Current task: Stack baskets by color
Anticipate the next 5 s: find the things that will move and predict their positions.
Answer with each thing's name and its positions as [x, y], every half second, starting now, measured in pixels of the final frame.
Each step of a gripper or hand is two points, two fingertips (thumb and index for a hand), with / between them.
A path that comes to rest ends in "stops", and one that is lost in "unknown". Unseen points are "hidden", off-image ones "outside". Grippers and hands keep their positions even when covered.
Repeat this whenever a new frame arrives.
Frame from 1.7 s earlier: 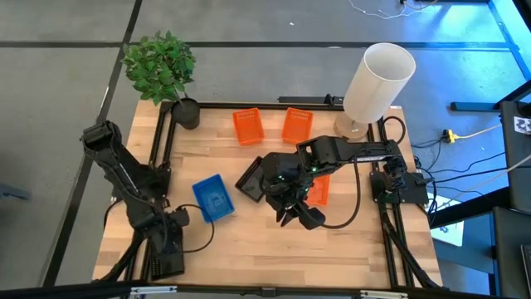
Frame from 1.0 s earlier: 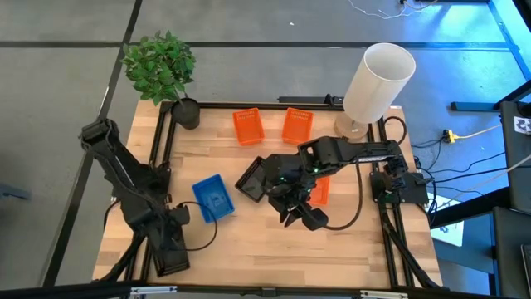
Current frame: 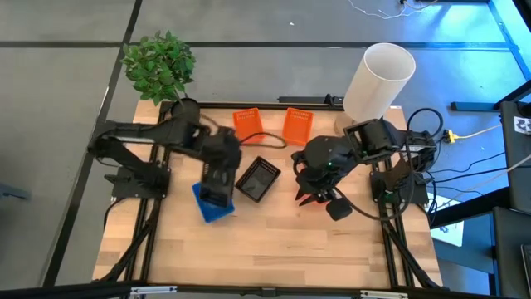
black plastic basket: [217, 186] [237, 178] [250, 176] [253, 178] stops
robot's left gripper: [232, 163]/[232, 163] [254, 162]/[254, 162] [267, 156]/[267, 156] [268, 158]/[268, 158] [268, 158]/[266, 160] [266, 152]/[264, 155] [247, 147]/[246, 151] [219, 146]/[219, 146] [204, 140]/[204, 140] [204, 134]/[204, 134] [204, 131]/[204, 131]
robot's right gripper: [300, 206]/[296, 201] [309, 201]/[305, 196] [308, 192]/[305, 187] [308, 192]/[305, 187] [307, 192]/[305, 187] [307, 191]/[304, 186] [300, 182]/[299, 176] [276, 173]/[276, 173] [268, 158]/[268, 158] [269, 163]/[269, 163] [264, 169]/[264, 169]

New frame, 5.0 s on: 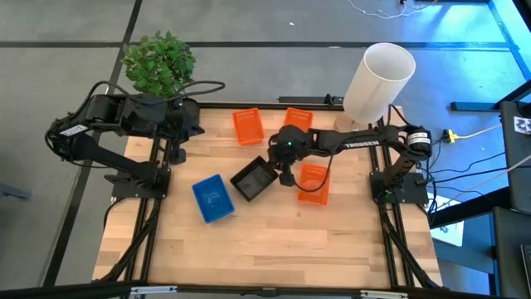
orange plastic basket: [297, 125] [297, 125] [297, 125] [297, 125] [297, 125] [297, 125] [297, 125] [297, 125] [297, 123] [285, 121] [266, 122]
robot's right gripper: [264, 169]/[264, 169] [252, 183]/[252, 183] [260, 192]/[260, 192] [262, 180]/[262, 180] [269, 168]/[269, 167] [286, 153]/[287, 147] [292, 141]/[292, 136] [293, 144]/[293, 138] [292, 142]/[292, 139] [286, 129]/[286, 129] [253, 133]/[253, 133]

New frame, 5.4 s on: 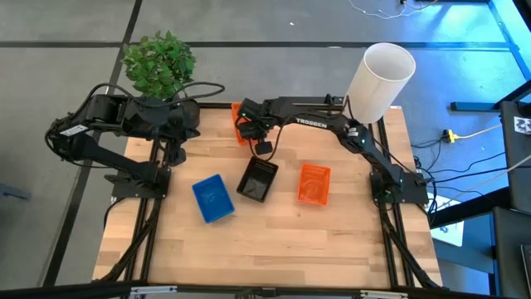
orange plastic basket: [314, 184] [314, 184] [314, 184] [314, 184] [314, 184] [314, 184] [314, 184] [314, 184] [314, 181] [300, 162] [274, 137]
robot's right gripper: [252, 135]/[252, 135] [251, 137]/[250, 134] [252, 134]/[251, 130] [281, 152]/[281, 148] [308, 164]/[308, 160] [315, 164]/[314, 160] [311, 167]/[310, 163] [310, 168]/[309, 164] [305, 169]/[304, 167] [292, 149]/[292, 149] [253, 113]/[253, 113]

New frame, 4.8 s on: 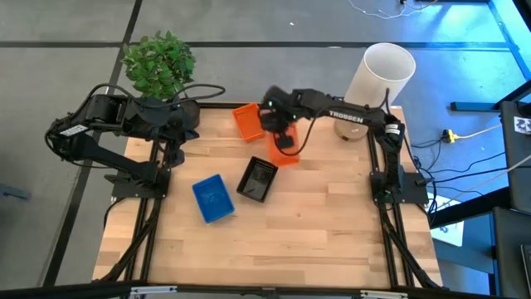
orange plastic basket: [283, 145] [263, 127] [248, 112] [253, 113] [254, 114] [253, 114] [254, 115] [254, 114] [256, 114] stops
human hand: outside outside [259, 274]/[255, 265] [260, 265]/[258, 255] [253, 263]/[255, 254] [257, 275]/[254, 266] [260, 288]/[254, 280] [270, 292]/[266, 283] [272, 290]/[268, 282] [267, 279]/[262, 271] [271, 276]/[269, 268]
robot's right gripper: [271, 130]/[271, 130] [243, 109]/[243, 109] [237, 91]/[237, 91] [242, 95]/[241, 94] [242, 98]/[241, 93] [242, 101]/[241, 96] [235, 110]/[235, 109] [247, 120]/[247, 120] [252, 116]/[252, 116] [242, 106]/[242, 106] [241, 102]/[241, 102]

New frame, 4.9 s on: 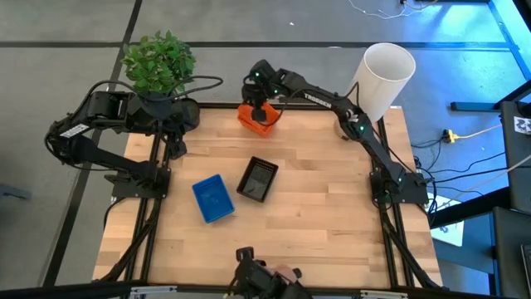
black plastic basket: [257, 179] [257, 179] [257, 179] [257, 179] [257, 179] [257, 179] [257, 179] [257, 179] [257, 179] [259, 177] [272, 161]
black plastic basket: [257, 179] [257, 179] [257, 179] [257, 179] [257, 179] [257, 179] [257, 179] [257, 179] [257, 179] [259, 177] [272, 162]
orange plastic basket: [258, 116] [258, 117] [259, 118] [258, 119] [255, 122] [251, 125] stops
human hand: [270, 277]/[267, 269] [275, 273]/[274, 264] [285, 276]/[284, 268] [301, 279]/[304, 271] [306, 289]/[310, 280] [306, 292]/[308, 283] outside outside outside outside outside
robot's right gripper: [243, 105]/[243, 105] [242, 102]/[242, 102] [253, 102]/[253, 102] [278, 100]/[278, 100] [277, 119]/[277, 119] [268, 129]/[268, 129] [271, 124]/[271, 124] [271, 144]/[270, 140] [261, 162]/[260, 156] [257, 171]/[257, 171] [276, 160]/[276, 160]

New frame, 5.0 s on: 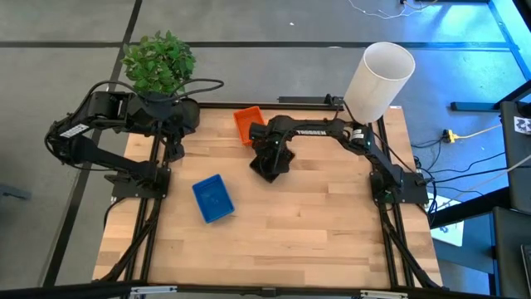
black plastic basket: [272, 161] [283, 142] [286, 138] stops
black plastic basket: [272, 162] [283, 143] [286, 139] stops
blue plastic basket: [213, 199] [213, 199] [213, 199] [213, 199] [213, 199] [215, 198] [226, 188] [238, 175] stops
robot's left gripper: [194, 131]/[194, 131] [194, 131]/[194, 131] [194, 131]/[194, 131] [190, 134]/[190, 134] [183, 143]/[183, 143] [184, 143]/[184, 143] [184, 143]/[184, 143] [184, 143]/[184, 143] [182, 140]/[182, 140] [161, 129]/[161, 129] [156, 133]/[156, 133]
robot's right gripper: [276, 160]/[276, 160] [290, 133]/[290, 133] [268, 133]/[268, 133] [226, 177]/[226, 177] [215, 195]/[215, 195] [221, 193]/[221, 193] [230, 183]/[230, 183] [246, 167]/[246, 167] [245, 158]/[245, 158] [286, 134]/[286, 134] [330, 127]/[330, 127]

